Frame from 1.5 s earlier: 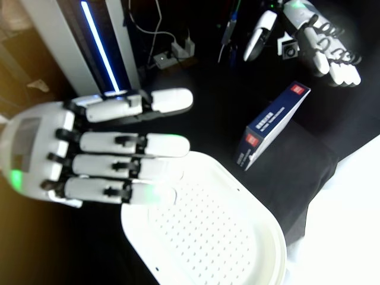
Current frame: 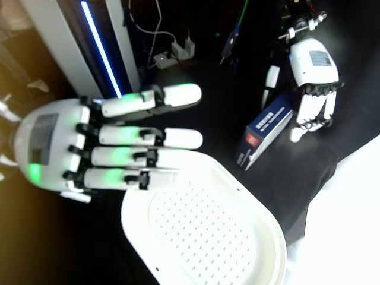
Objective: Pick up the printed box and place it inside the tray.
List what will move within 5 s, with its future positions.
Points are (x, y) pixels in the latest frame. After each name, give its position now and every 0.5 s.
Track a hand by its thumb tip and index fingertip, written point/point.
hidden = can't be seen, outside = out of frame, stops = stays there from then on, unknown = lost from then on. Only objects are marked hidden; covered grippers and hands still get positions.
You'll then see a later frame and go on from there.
navy and white printed box: (273, 126) (273, 115) (273, 104) (255, 90) (233, 100) (220, 117) (222, 118) (225, 121) (218, 136) (193, 176) (169, 216)
left robot hand: (148, 113)/(198, 93) (150, 113)/(200, 95) (151, 114)/(201, 96) (172, 106)/(219, 81) (197, 91)/(248, 53) (215, 87)/(264, 48) (216, 89)/(238, 80) (214, 91)/(236, 83) (209, 100)/(232, 93) (198, 124)/(229, 120) (187, 148)/(226, 147)
right robot hand: (263, 108)/(294, 139) (267, 89)/(293, 115) (271, 70)/(292, 90) (257, 53)/(273, 78) (240, 61)/(251, 88) (229, 73)/(239, 100) (224, 69)/(248, 96) (199, 47)/(286, 64) (205, 45)/(293, 61) (206, 43)/(293, 50) (207, 40)/(294, 39)

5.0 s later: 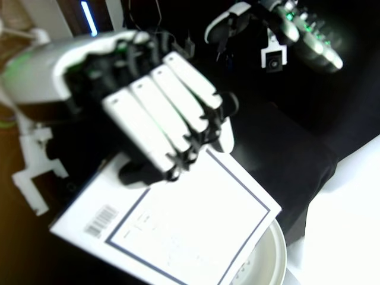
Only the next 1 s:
navy and white printed box: (169, 216) (184, 218) (188, 194)
left robot hand: (187, 148)/(226, 147) (175, 151)/(256, 141) (177, 138)/(283, 77)
right robot hand: (207, 40)/(294, 39) (208, 44)/(284, 47) (210, 44)/(290, 50)

